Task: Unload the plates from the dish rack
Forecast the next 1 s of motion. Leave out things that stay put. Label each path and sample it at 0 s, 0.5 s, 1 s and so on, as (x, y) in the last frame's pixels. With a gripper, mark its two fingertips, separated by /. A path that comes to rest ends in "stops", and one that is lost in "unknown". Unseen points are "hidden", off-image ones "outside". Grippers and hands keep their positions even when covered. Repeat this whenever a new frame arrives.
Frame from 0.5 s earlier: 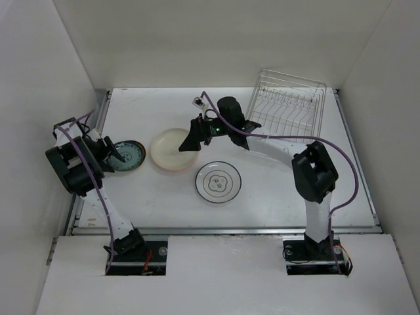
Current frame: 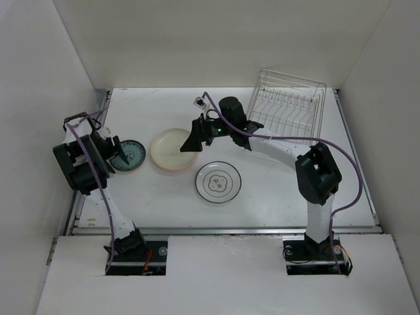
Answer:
robot's left gripper: (115, 172)/(128, 164) (82, 159)/(106, 150) (59, 171)/(87, 155)
robot's right gripper: (180, 150)/(187, 143) (244, 111)/(266, 114) (310, 116)/(332, 132)

